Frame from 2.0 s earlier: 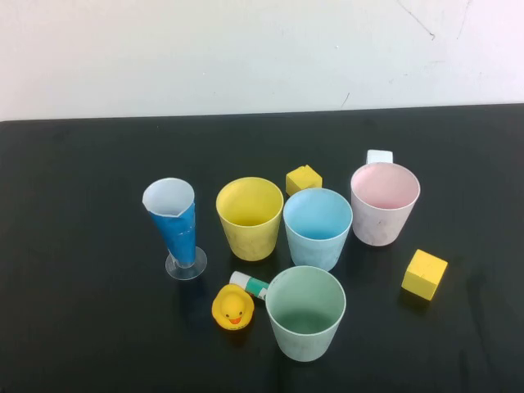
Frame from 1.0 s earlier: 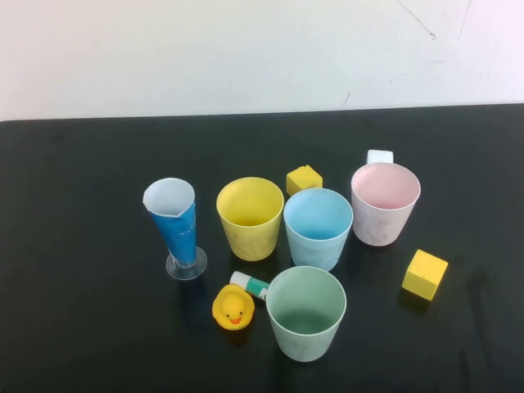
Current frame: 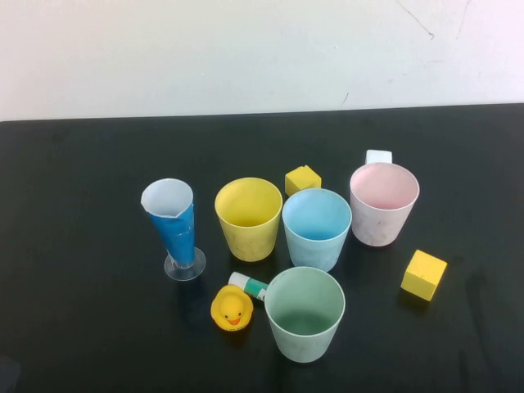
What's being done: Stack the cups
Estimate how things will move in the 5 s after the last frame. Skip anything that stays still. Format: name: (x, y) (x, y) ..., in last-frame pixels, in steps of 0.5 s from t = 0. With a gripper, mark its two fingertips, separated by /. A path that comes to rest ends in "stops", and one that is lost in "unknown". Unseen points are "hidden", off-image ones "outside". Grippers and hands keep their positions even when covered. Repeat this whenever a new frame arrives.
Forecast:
yellow cup: (250, 218) (250, 218) (250, 218) (250, 218) (250, 218) (250, 218) (256, 205) (261, 174) (276, 221) (300, 276) (307, 303)
robot's left gripper: (17, 372)/(17, 372) outside (112, 158)/(112, 158) (220, 169)/(259, 190) (243, 168)/(277, 186) (239, 174)/(272, 192) (255, 207)/(261, 211) (251, 113)/(252, 114) (261, 218)/(262, 219) (291, 264)/(294, 266) (278, 228)/(287, 235)

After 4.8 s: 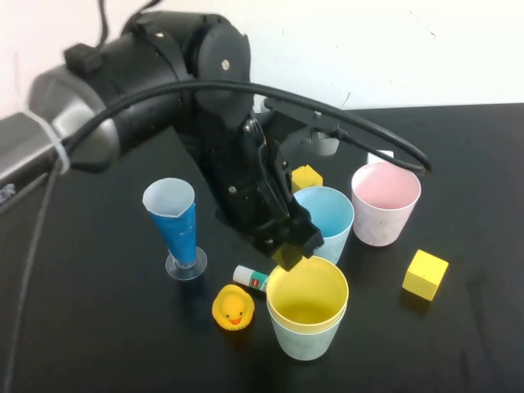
pink cup: (384, 203) (384, 203) (384, 203) (384, 203) (386, 201) (389, 200) (381, 154) (354, 159) (322, 207) (334, 181) (341, 178)
light blue cup: (318, 227) (318, 227) (318, 227) (318, 227) (318, 227) (318, 227) (318, 227) (321, 226) (318, 225) (331, 190) (332, 190)
robot's left gripper: (281, 257)/(305, 271) (243, 163)/(244, 163) (154, 324)/(154, 325) outside outside outside (143, 391)/(144, 391) (141, 390)/(141, 391) outside outside outside
robot's right gripper: outside outside outside outside (424, 175)/(431, 165) (383, 207)/(395, 195) (399, 111)/(401, 108) (324, 170)/(325, 167) (324, 198)/(336, 178) (329, 209)/(332, 204) (325, 139)/(328, 133)

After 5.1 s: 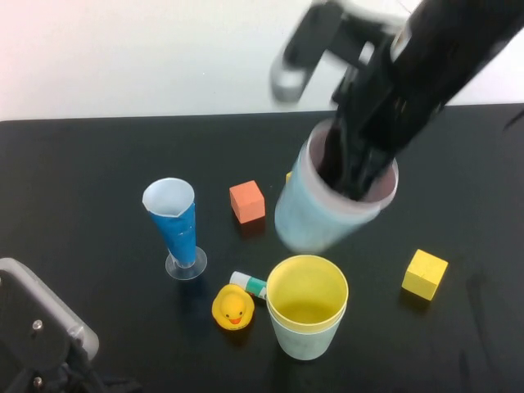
pink cup: (341, 180) (328, 224) (314, 268) (309, 286) stops
light blue cup: (332, 192) (322, 235) (313, 278) (309, 296) stops
robot's right gripper: (320, 185)/(323, 179) (322, 237)/(324, 229) (321, 230)/(329, 208) (336, 188)/(339, 177) (487, 198)/(493, 187) (462, 216)/(467, 206) outside outside outside outside outside

